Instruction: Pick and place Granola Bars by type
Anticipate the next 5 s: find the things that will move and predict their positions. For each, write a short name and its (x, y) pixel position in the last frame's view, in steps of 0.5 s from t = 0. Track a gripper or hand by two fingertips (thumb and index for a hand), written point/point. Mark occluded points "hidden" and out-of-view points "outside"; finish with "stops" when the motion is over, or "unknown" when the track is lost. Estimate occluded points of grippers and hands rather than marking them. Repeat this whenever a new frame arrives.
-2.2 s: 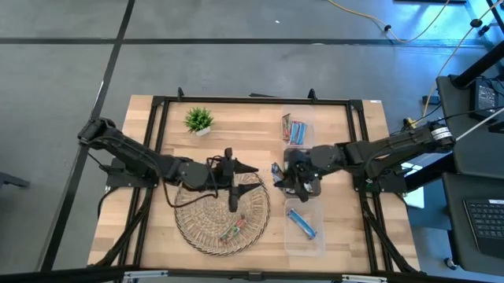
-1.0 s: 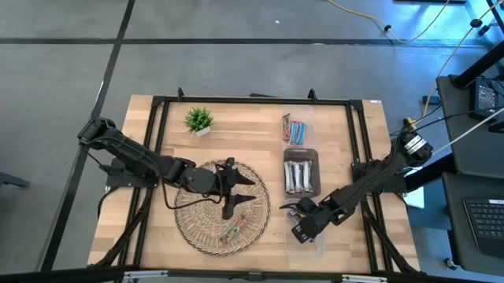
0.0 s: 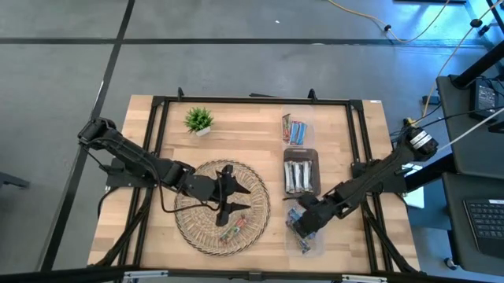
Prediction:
robot's left gripper: (251, 194)/(250, 207) (247, 191)/(249, 204) (238, 208)/(244, 218) (234, 217)/(242, 225) (234, 217)/(242, 225) (234, 220)/(243, 229) (235, 220)/(246, 232) (235, 220)/(245, 232) (234, 221)/(243, 233) (235, 223)/(241, 230) (235, 225)/(238, 229)
robot's right gripper: (300, 229)/(307, 224) (311, 201)/(318, 196) (321, 189)/(326, 181) (321, 184)/(325, 175) stops

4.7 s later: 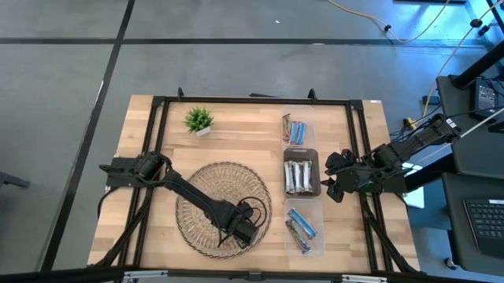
red and green granola bar: hidden hidden hidden (289, 201) (293, 193) (294, 193) (294, 192) (293, 185) (293, 172) (293, 143) (294, 128)
robot's left gripper: (236, 223)/(240, 229) (238, 221)/(241, 226) (277, 203)/(279, 209) (294, 194)/(294, 201) (296, 188)/(297, 195) (298, 186)/(299, 193) (297, 185)/(299, 194) (292, 180)/(295, 196) (279, 171)/(282, 188) (262, 166)/(267, 181) (247, 178)/(253, 189)
robot's right gripper: (322, 182)/(326, 173) (321, 183)/(325, 173) (298, 195)/(297, 182) (290, 207)/(286, 186) (292, 214)/(285, 192) (289, 206)/(285, 192) (288, 202)/(286, 195) (288, 202)/(286, 195) (283, 181)/(284, 175) (295, 137)/(299, 135) (298, 128)/(302, 126)

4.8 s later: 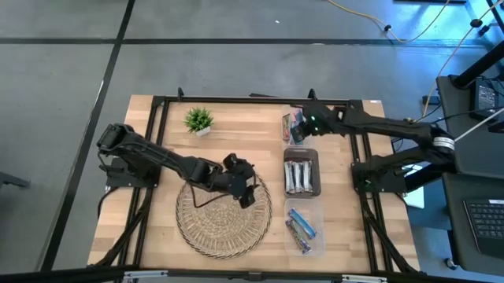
red and green granola bar: (293, 128) (296, 128) (302, 131) stops
robot's left gripper: (254, 172)/(259, 185) (239, 178)/(245, 188) (238, 173)/(245, 183) (237, 175)/(244, 184) (233, 172)/(240, 181) (232, 174)/(241, 185) (232, 171)/(242, 183) (233, 172)/(240, 181) (225, 175)/(233, 183) (226, 182)/(231, 193) (239, 180)/(239, 193)
robot's right gripper: (297, 128)/(302, 126) (298, 130)/(302, 128) (296, 130)/(301, 128) (297, 130)/(304, 127) (302, 153)/(307, 147) (305, 166)/(308, 159) (305, 167)/(308, 159) (304, 172)/(306, 163) (304, 187)/(304, 177) (299, 189)/(300, 179) (289, 197)/(288, 186)

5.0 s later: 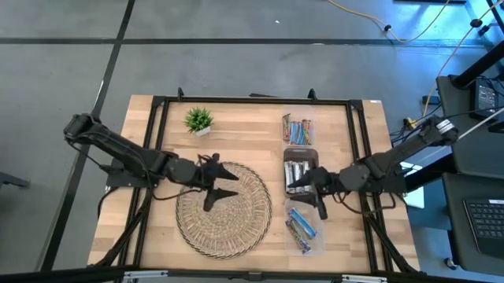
robot's left gripper: (239, 180)/(239, 193) (218, 159)/(218, 170) (207, 153)/(208, 159) (205, 146)/(206, 151) (205, 150)/(206, 154) (200, 147)/(201, 151) stops
robot's right gripper: (289, 197)/(288, 186) (305, 184)/(303, 174) (316, 180)/(314, 170) (323, 171)/(321, 162) (325, 167)/(324, 158) (325, 168)/(323, 158) (323, 168)/(322, 159) (319, 156)/(320, 147) (317, 147)/(319, 139) stops

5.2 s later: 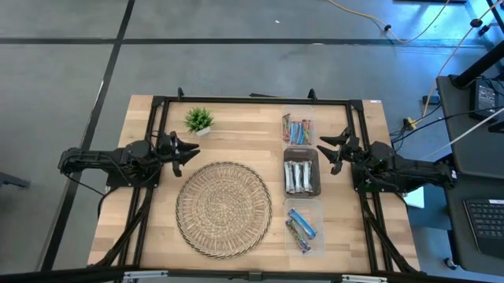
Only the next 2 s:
human hand: outside outside (488, 254)/(474, 248) (476, 244)/(462, 240) (476, 244)/(461, 240)

